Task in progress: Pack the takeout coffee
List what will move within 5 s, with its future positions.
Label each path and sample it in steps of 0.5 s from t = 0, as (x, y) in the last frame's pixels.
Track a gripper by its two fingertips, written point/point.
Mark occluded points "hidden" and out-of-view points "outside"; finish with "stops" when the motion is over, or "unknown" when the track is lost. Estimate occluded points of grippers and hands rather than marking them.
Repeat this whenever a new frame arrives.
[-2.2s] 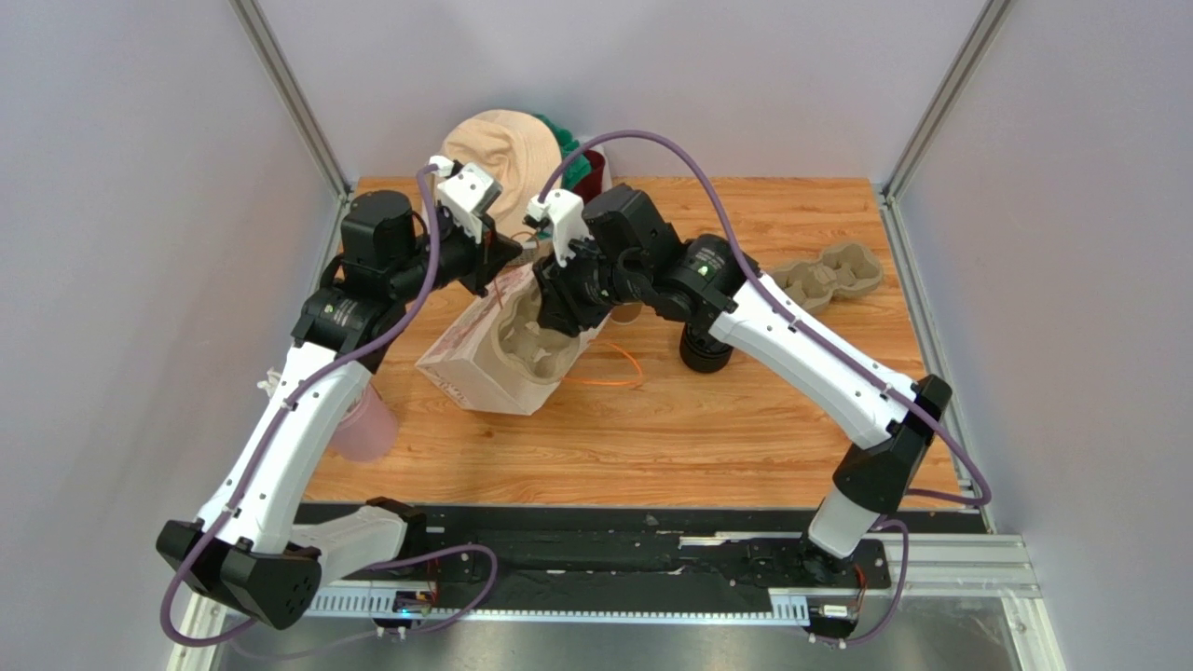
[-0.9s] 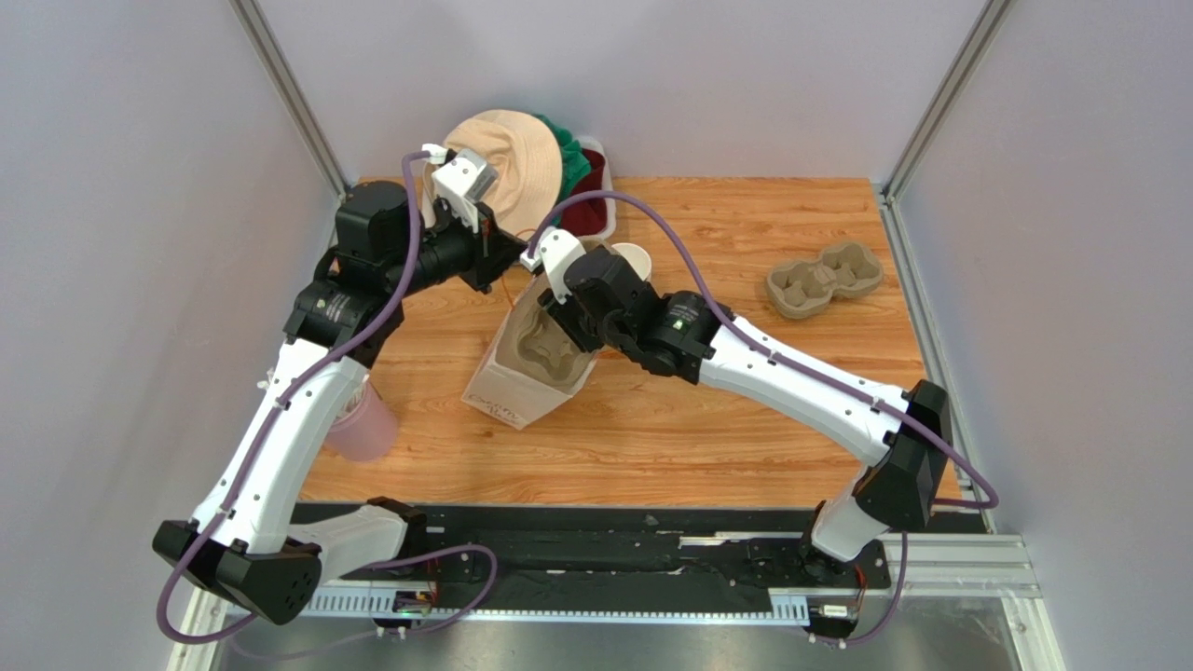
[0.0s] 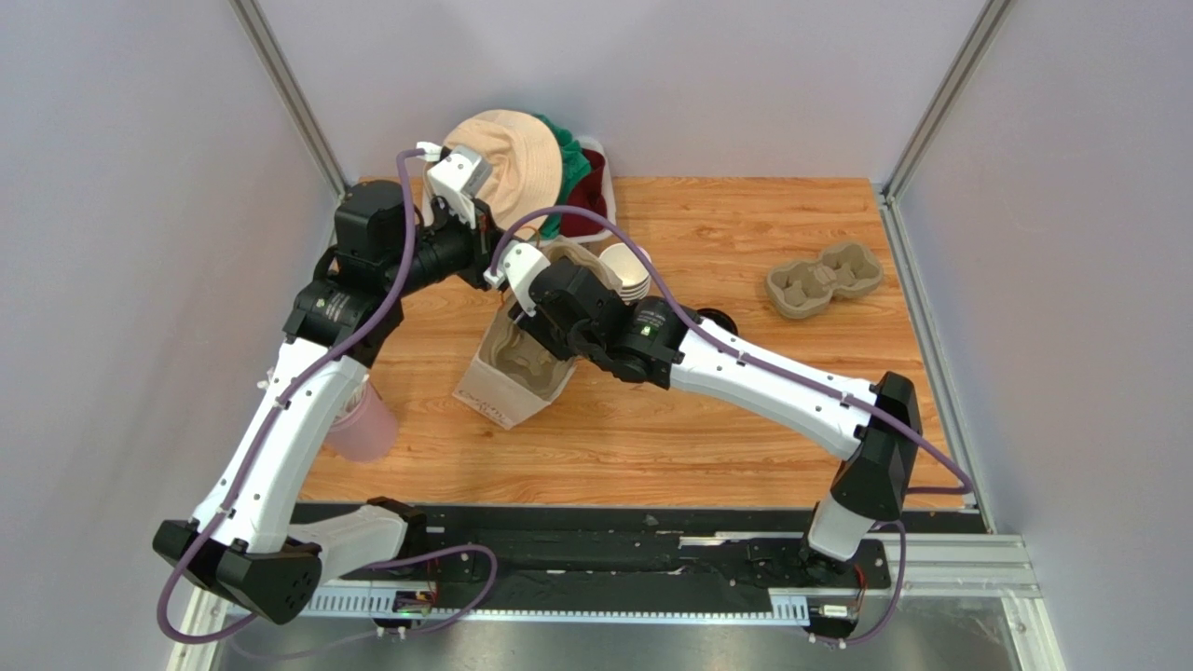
brown pulp cup carrier: (537, 345) (539, 354) (543, 361) (545, 355) (528, 338) (533, 332) (547, 331) (526, 324) (507, 311) stops
robot's left gripper: (528, 244)/(528, 244) (533, 240)/(533, 240) (545, 235)/(545, 235) (537, 232)/(537, 232) (516, 216)/(516, 216) (534, 228)/(534, 228) (540, 230)/(540, 230) (507, 228)/(507, 228) (475, 226)/(480, 225) (473, 237)/(481, 235) (472, 239)/(480, 238)
robot's right gripper: (544, 329)/(555, 315) (545, 342)/(557, 327) (551, 346)/(562, 330) (561, 337)/(573, 323) (535, 321)/(548, 308) (546, 327)/(558, 314) (551, 318)/(564, 305) (532, 317)/(543, 303) (511, 294)/(522, 281) (510, 289)/(520, 276) (515, 306)/(524, 293)

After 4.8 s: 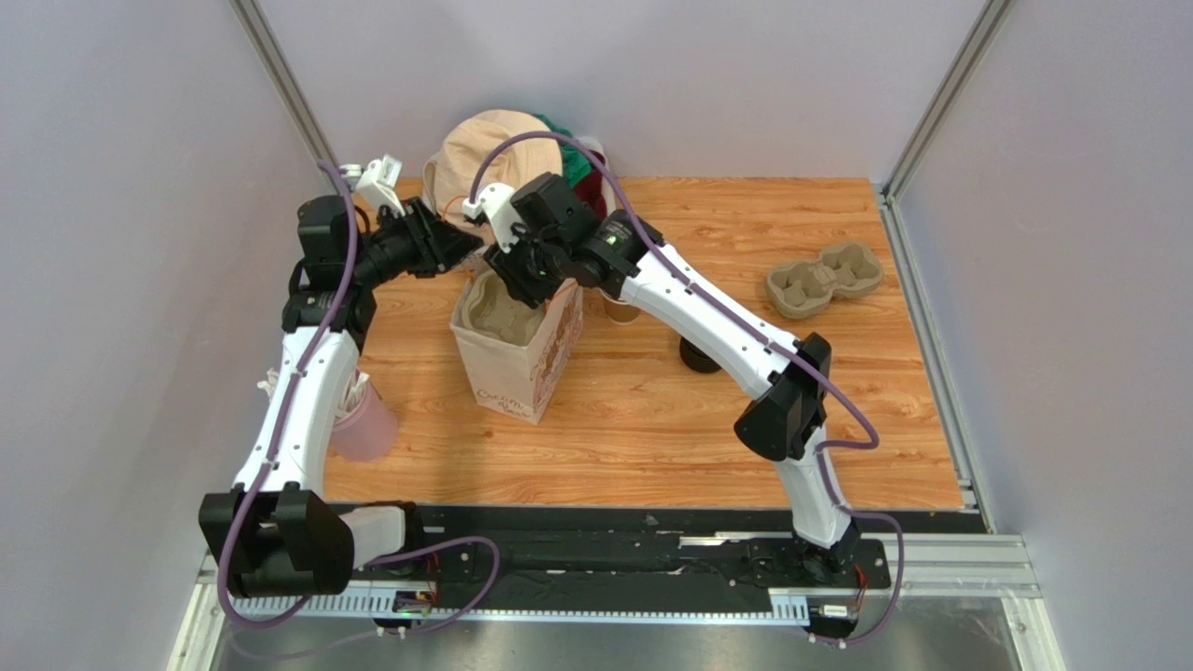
brown pulp cup carrier: (507, 308) (508, 323) (511, 345) (513, 353) (514, 354) (516, 354) (524, 354) (528, 350) stops
robot's right gripper: (514, 294)/(524, 281) (519, 319)/(528, 304) (529, 347)/(536, 332) (528, 360)/(534, 345) (529, 357)/(536, 342) (532, 354)/(539, 338) (526, 372)/(546, 323) (518, 348)/(541, 293) (538, 299)/(565, 232) (590, 338)/(604, 273) (587, 311)/(599, 262)

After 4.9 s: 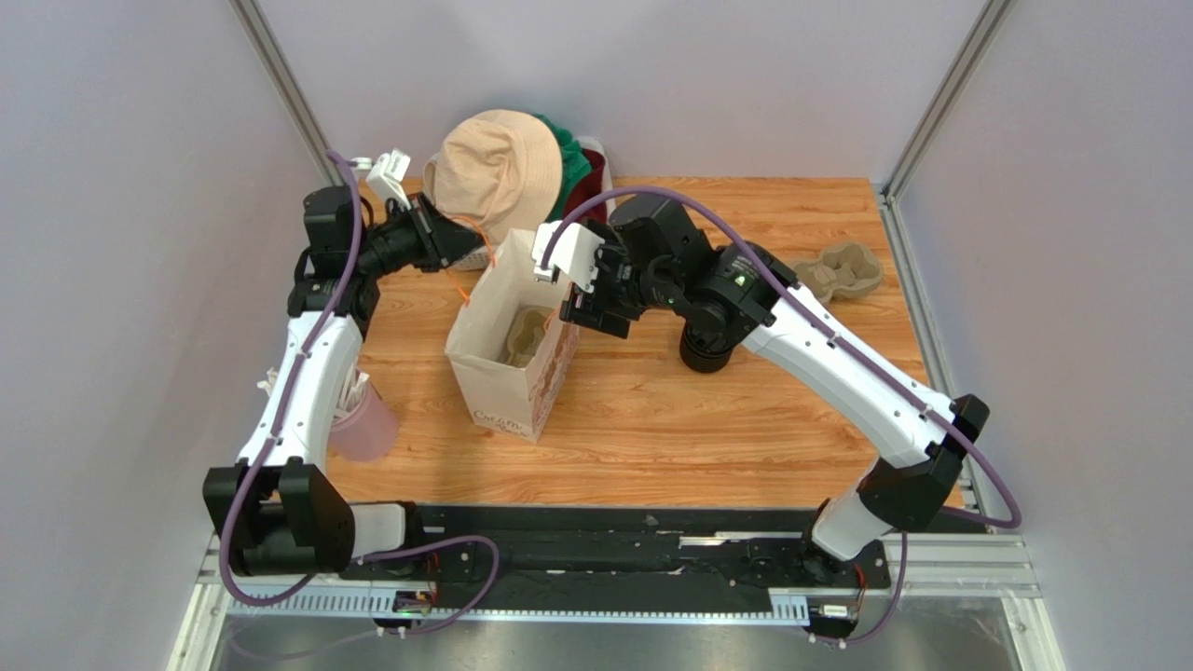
paper bag with orange handles: (513, 335) (510, 333) (515, 319) (523, 300) (509, 289) (544, 339) (539, 363) (533, 375) (520, 379) (509, 362) (509, 328)
brown pulp cup carrier: (524, 343) (521, 339) (525, 326) (533, 311) (517, 304) (527, 339) (526, 353) (526, 363) hidden hidden (498, 337)
robot's left gripper: (483, 237)/(485, 237) (484, 235)/(484, 235) (485, 197)/(485, 197) (502, 229)/(502, 229) (491, 182)/(491, 182) (527, 263)/(527, 263) (545, 293)/(545, 293) (546, 332)/(546, 332) (541, 355)/(541, 355) (538, 321)/(538, 321) (513, 243)/(513, 243)
robot's right gripper: (587, 312)/(599, 263) (586, 287)/(589, 274) (586, 280)/(586, 280) (592, 299)/(592, 299) (586, 290)/(586, 290) (630, 423)/(630, 423) (637, 463)/(637, 463) (635, 479)/(635, 479) (602, 500)/(602, 500) (574, 447)/(574, 447) (579, 329)/(579, 329)

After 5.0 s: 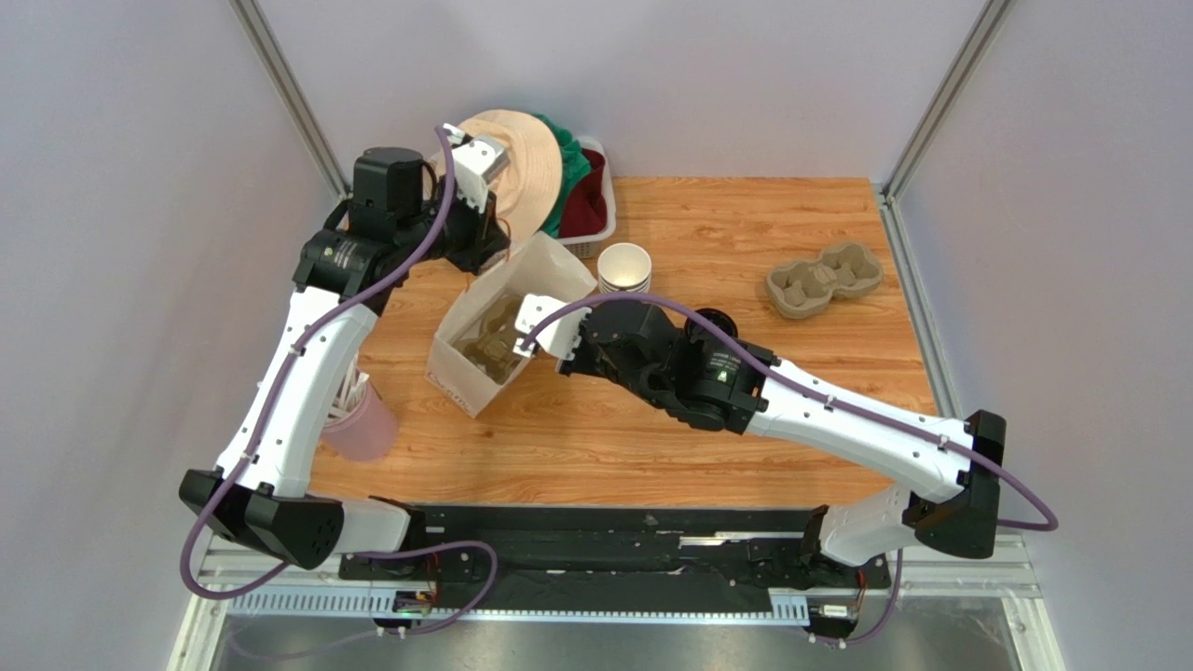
paper bag with orange handles: (509, 324) (479, 306) (457, 298) (432, 298) (409, 300) stops
brown pulp cup carrier: (498, 337) (483, 324) (451, 311) (433, 311) (419, 313) (414, 313) (412, 313) hidden hidden hidden hidden
robot's left gripper: (510, 240)/(510, 240) (452, 210)/(452, 210) (430, 210)/(430, 210) (391, 211)/(391, 211) (361, 209)/(398, 209) (341, 184)/(404, 186) (424, 175)/(481, 214) (499, 276)/(529, 329) (484, 306)/(511, 366) stops
robot's right gripper: (580, 325)/(580, 325) (543, 305)/(568, 257) (569, 283)/(606, 227) (598, 272)/(641, 218) (603, 283)/(643, 229) (625, 272)/(668, 225) (661, 253)/(703, 227) (656, 250)/(683, 237) (642, 257)/(663, 247) (637, 257)/(650, 251) (636, 261)/(648, 255)

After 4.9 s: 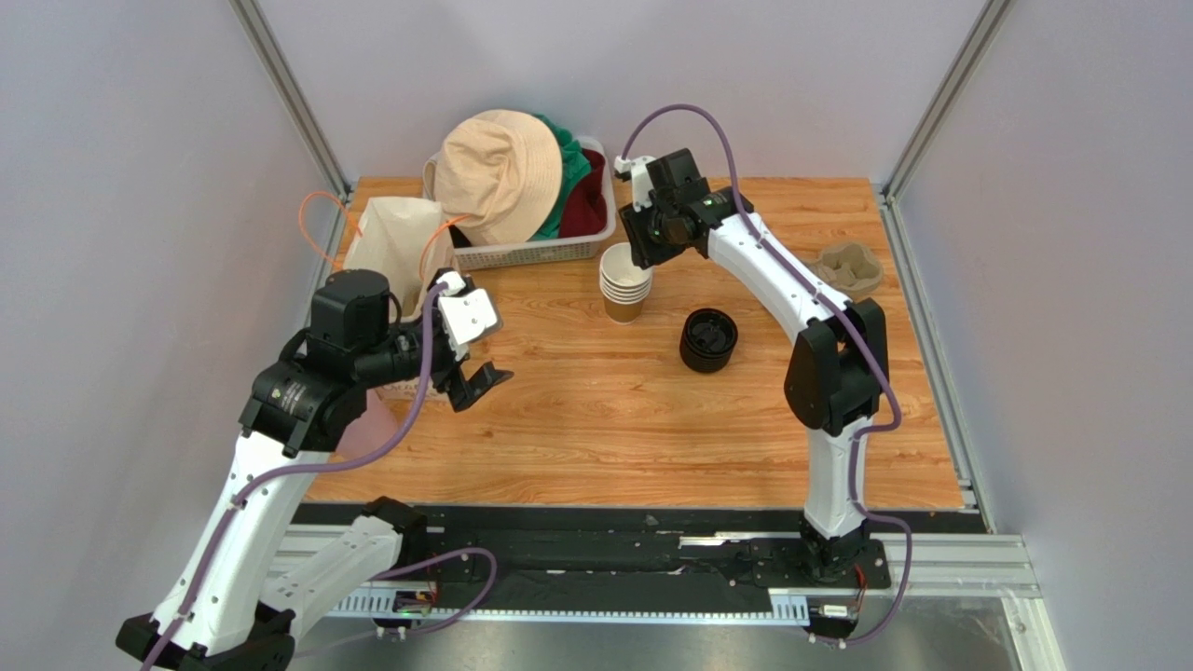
paper coffee cup: (624, 270) (624, 270) (624, 270) (624, 270) (624, 270) (625, 271) (627, 276) (623, 276) (627, 263) (624, 282) (607, 380)
robot's left gripper: (487, 314)/(513, 372) (489, 316)/(513, 374) (490, 316)/(514, 375) (490, 317)/(514, 375) (491, 317)/(515, 376) (492, 318)/(516, 377) (493, 318)/(517, 377) (494, 318)/(517, 377) (495, 318)/(518, 376) (488, 302)/(517, 357) (467, 291)/(505, 343)
robot's right gripper: (636, 261)/(648, 255) (637, 260)/(649, 254) (642, 255)/(654, 248) (645, 255)/(656, 249) (646, 263)/(652, 260) (646, 263)/(652, 259) (647, 262)/(650, 260) (643, 256)/(644, 255) (647, 245)/(647, 245) (645, 236)/(646, 236) (613, 358)/(613, 358)

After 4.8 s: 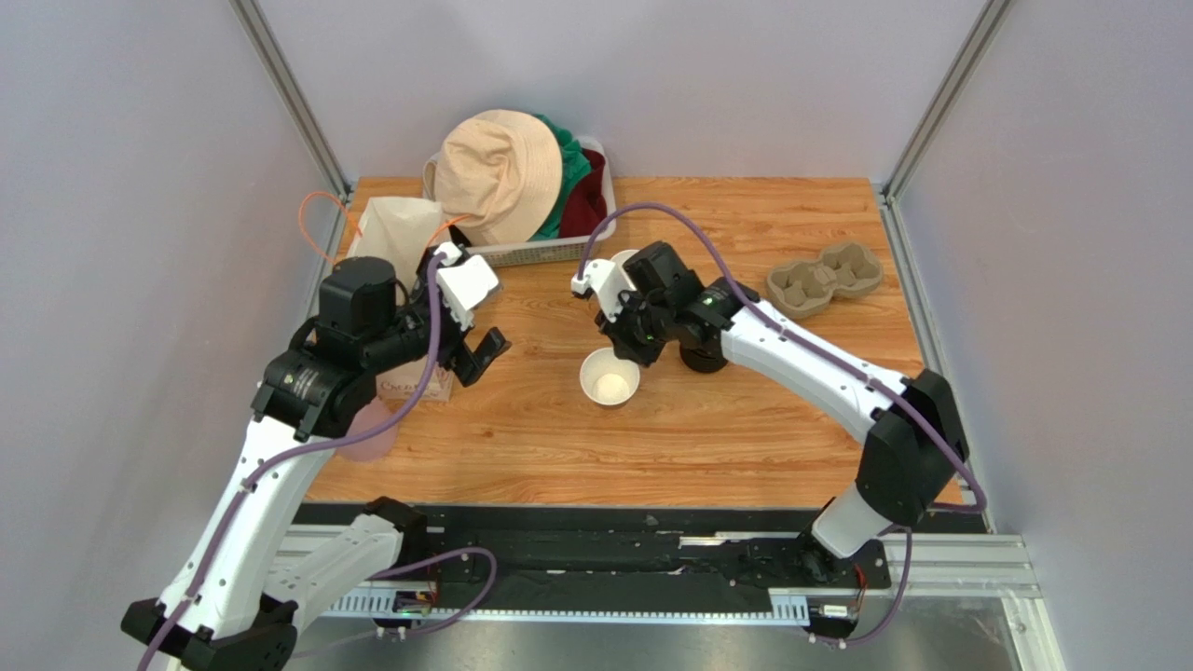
black cup lid: (708, 334) (708, 334) (708, 334) (708, 334) (708, 334) (708, 334) (708, 334) (708, 334) (707, 330) (682, 303) (664, 319)
robot's right gripper: (620, 352)/(620, 352) (607, 363)/(607, 363) (606, 367)/(612, 357) (645, 326)/(665, 294) (694, 344)/(715, 319) (686, 355)/(704, 331) (688, 360)/(701, 343) (692, 354)/(697, 348) (694, 347)/(698, 343) (675, 313)/(678, 308) (667, 353)/(667, 347)

